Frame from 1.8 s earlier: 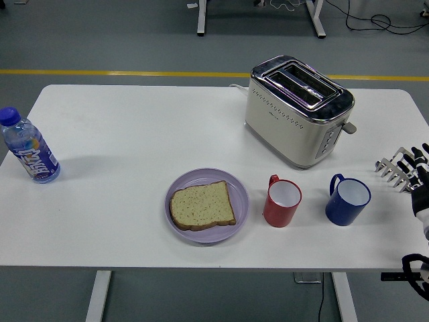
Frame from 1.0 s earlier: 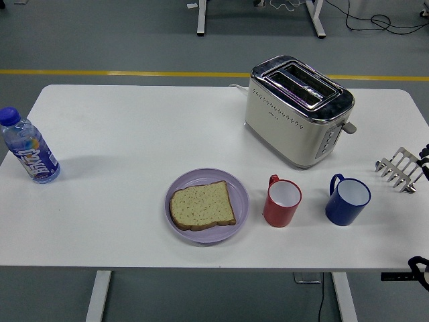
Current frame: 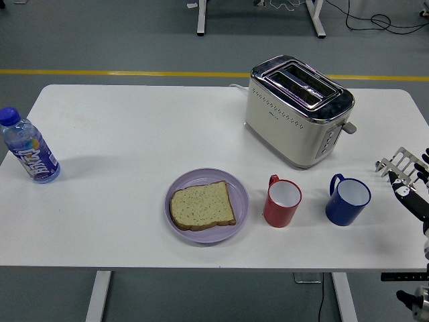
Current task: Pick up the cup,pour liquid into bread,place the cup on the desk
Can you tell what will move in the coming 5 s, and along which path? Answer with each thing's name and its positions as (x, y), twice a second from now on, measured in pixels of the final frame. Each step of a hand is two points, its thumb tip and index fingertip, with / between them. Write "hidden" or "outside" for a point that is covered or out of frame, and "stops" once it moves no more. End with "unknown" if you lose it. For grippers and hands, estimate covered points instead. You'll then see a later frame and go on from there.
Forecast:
five-fingered robot hand: (391, 172)/(426, 150) (368, 195)/(405, 168) (350, 201)/(387, 169) (343, 201)/(381, 169) (339, 203)/(377, 171) (334, 203)/(373, 172) (331, 202)/(370, 172) (331, 200)/(371, 171) (331, 201)/(370, 173) stops

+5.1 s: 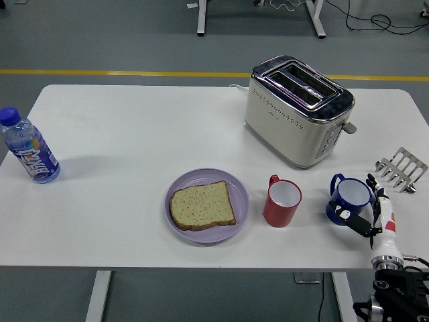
blue mug: (349, 201) (349, 200) (350, 200) (350, 199) (351, 199) (351, 199) (350, 199) (353, 196) (355, 186) (353, 170) (349, 162)
five-fingered robot hand: (330, 202)/(369, 174) (330, 202)/(367, 176) (331, 201)/(365, 176) (332, 200)/(363, 178) (332, 200)/(362, 180) (332, 199)/(362, 182) (332, 197)/(362, 184) (335, 193)/(367, 183) (337, 183)/(370, 172) (334, 169)/(369, 153) (328, 163)/(364, 143)

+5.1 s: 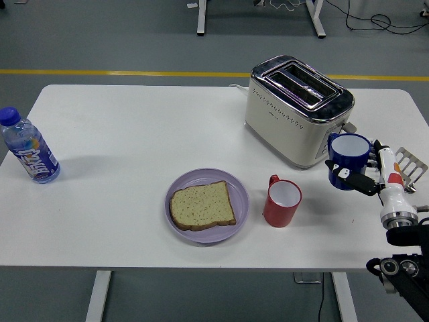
blue mug: (349, 161) (327, 151) (296, 134) (264, 123) (247, 131) (237, 138) (237, 142) (237, 142) (233, 147) (232, 146) (245, 131)
five-fingered robot hand: (326, 162)/(363, 141) (304, 154)/(339, 129) (273, 140)/(306, 113) (243, 138)/(265, 101) (234, 149)/(243, 111) (229, 157)/(227, 120) (233, 161)/(221, 128) (236, 162)/(219, 132) (232, 166)/(215, 137) (225, 167)/(220, 129) (230, 151)/(246, 108)

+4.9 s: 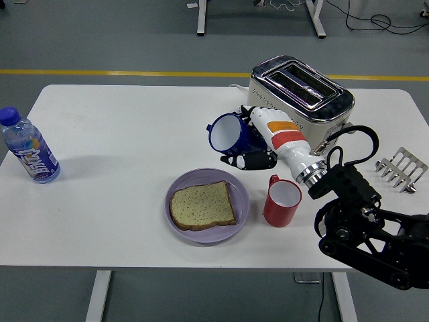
blue mug: (236, 135) (284, 114) (339, 113) (375, 135) (381, 154) (369, 176) (356, 183) (349, 189) (348, 194) (346, 197) (345, 199)
five-fingered robot hand: (221, 158)/(233, 113) (263, 121)/(299, 87) (318, 115)/(357, 94) (355, 135)/(393, 121) (363, 154)/(401, 143) (349, 176)/(387, 166) (337, 184)/(374, 170) (330, 191)/(366, 175) (330, 193)/(365, 181) (329, 195)/(363, 184) (327, 197)/(362, 185)

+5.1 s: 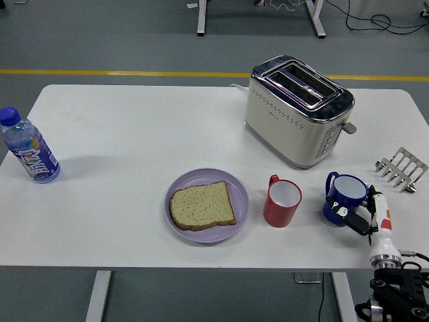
five-fingered robot hand: (326, 197)/(361, 185) (327, 198)/(361, 185) (327, 199)/(361, 185) (325, 200)/(359, 185) (325, 203)/(359, 185) (325, 203)/(359, 174) (325, 213)/(360, 172) (332, 209)/(368, 167) (332, 201)/(372, 155) (342, 165)/(395, 113) (381, 137)/(417, 114)

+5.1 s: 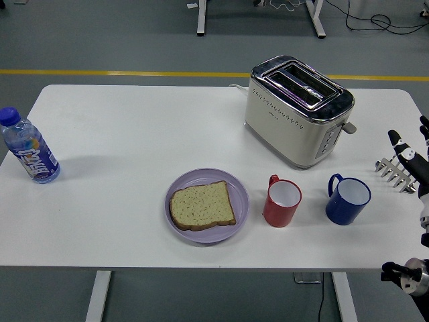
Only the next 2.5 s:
five-fingered robot hand: (390, 131)/(422, 117) (404, 148)/(413, 135) (399, 167)/(403, 139) (404, 171)/(410, 141) (406, 174)/(414, 146) (407, 165)/(418, 146)

